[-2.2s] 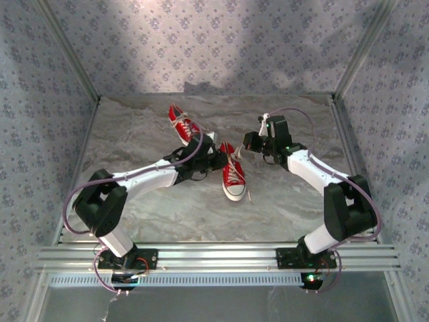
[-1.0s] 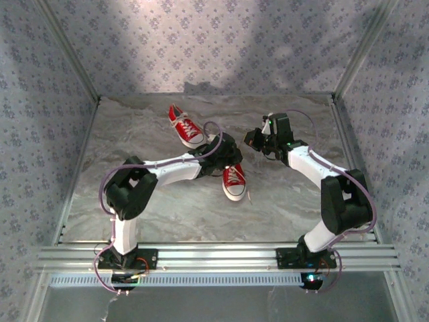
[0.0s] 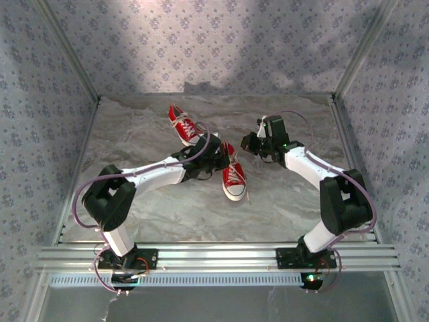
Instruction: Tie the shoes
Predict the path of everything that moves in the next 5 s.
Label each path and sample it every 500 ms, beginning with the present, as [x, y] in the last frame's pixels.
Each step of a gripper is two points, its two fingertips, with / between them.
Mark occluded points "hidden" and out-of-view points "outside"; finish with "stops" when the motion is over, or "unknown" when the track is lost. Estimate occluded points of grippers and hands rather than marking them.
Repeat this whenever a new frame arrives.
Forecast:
robot's left gripper: [227, 160]/[228, 160] [221, 165]/[221, 165] [217, 167]/[223, 165] [226, 161]/[228, 161] [230, 165]/[234, 164] [227, 166]/[232, 164] [227, 166]/[231, 164] [229, 163]/[233, 161] [230, 162]/[231, 162] [223, 163]/[224, 163] [227, 158]/[227, 158]
robot's right gripper: [241, 143]/[242, 143] [238, 150]/[238, 150] [240, 148]/[240, 148] [240, 149]/[240, 149] [240, 149]/[240, 149] [240, 149]/[240, 149] [240, 150]/[240, 150] [239, 151]/[240, 151] [239, 151]/[239, 151] [244, 152]/[244, 152] [242, 160]/[242, 160]

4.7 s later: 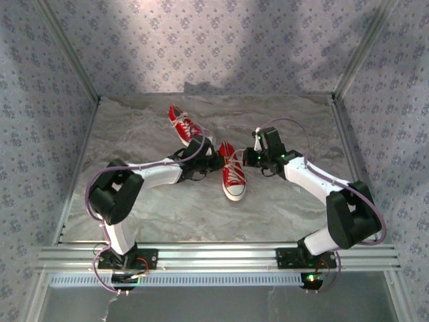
robot's left gripper: [224, 162]/[224, 162] [230, 156]/[230, 156] [221, 153]/[222, 153] [221, 153]/[221, 153] [222, 156]/[222, 156] [222, 155]/[222, 155] [222, 156]/[222, 156] [220, 159]/[220, 159] [215, 164]/[215, 164] [215, 170]/[215, 170] [209, 175]/[209, 175]
robot's right gripper: [244, 156]/[244, 156] [241, 161]/[241, 161] [242, 161]/[242, 161] [237, 166]/[242, 165] [230, 153]/[240, 147] [228, 160]/[237, 152] [230, 160]/[236, 154] [234, 155]/[234, 154] [241, 155]/[241, 155] [248, 154]/[248, 154] [253, 154]/[253, 154]

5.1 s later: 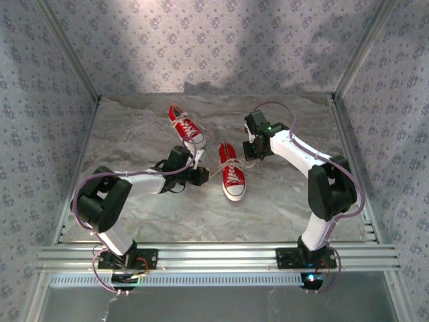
red sneaker with white laces: [233, 172] [233, 172] [233, 171] [233, 171] [233, 170] [233, 170] [233, 170] [233, 170] [231, 169] [227, 167] [225, 167]
robot's left gripper: [209, 175]/[209, 175] [206, 172]/[206, 172] [203, 171]/[203, 171] [199, 171]/[199, 171] [197, 169]/[205, 170] [217, 149]/[223, 149] [222, 154]/[229, 156] [226, 160]/[232, 161] [223, 158]/[223, 158] [222, 153]/[222, 153] [216, 159]/[217, 159]
robot's right gripper: [253, 154]/[253, 154] [255, 155]/[256, 155] [256, 156]/[257, 156] [262, 160]/[262, 160] [257, 161]/[257, 161] [250, 154]/[250, 154] [249, 155]/[249, 155] [248, 155]/[248, 155] [249, 156]/[249, 156] [249, 156]/[249, 156] [245, 157]/[245, 157]

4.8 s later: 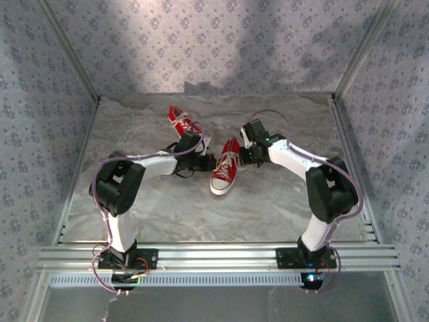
red sneaker with white laces: [225, 167] [225, 167] [225, 167] [225, 167] [225, 167] [225, 167] [225, 167] [225, 167] [226, 163] [225, 153] [218, 136]
robot's left gripper: [216, 165]/[216, 165] [215, 148]/[216, 148] [212, 144]/[212, 144] [208, 148]/[208, 148] [204, 149]/[205, 149] [202, 152]/[203, 152] [204, 151]/[211, 150] [222, 124]/[240, 127] [227, 139]/[235, 142] [217, 116]/[217, 116] [204, 102]/[218, 101]
robot's right gripper: [245, 157]/[245, 157] [247, 157]/[247, 157] [250, 159]/[251, 159] [254, 161]/[254, 161] [256, 163]/[256, 163] [257, 164]/[257, 164] [253, 162]/[259, 162] [266, 150]/[281, 154] [274, 156]/[289, 160] [274, 157]/[288, 161] [271, 160]/[285, 164]

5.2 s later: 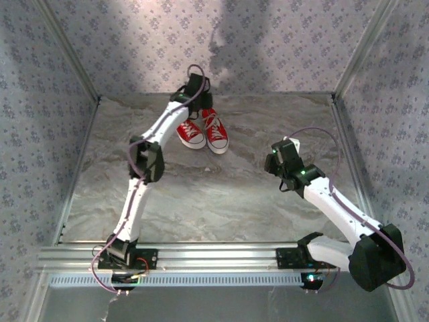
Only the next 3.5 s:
robot's left gripper: [196, 102]/[207, 101] [153, 111]/[153, 111] [167, 116]/[169, 115] [176, 114]/[181, 112] [134, 120]/[156, 112] [122, 156]/[146, 152] [123, 159]/[145, 157] [122, 155]/[145, 153]
robot's right gripper: [271, 160]/[285, 164] [271, 159]/[285, 162] [272, 158]/[285, 162] [273, 158]/[288, 162] [301, 156]/[325, 166] [287, 156]/[311, 158] [286, 153]/[309, 154] [285, 152]/[308, 153]

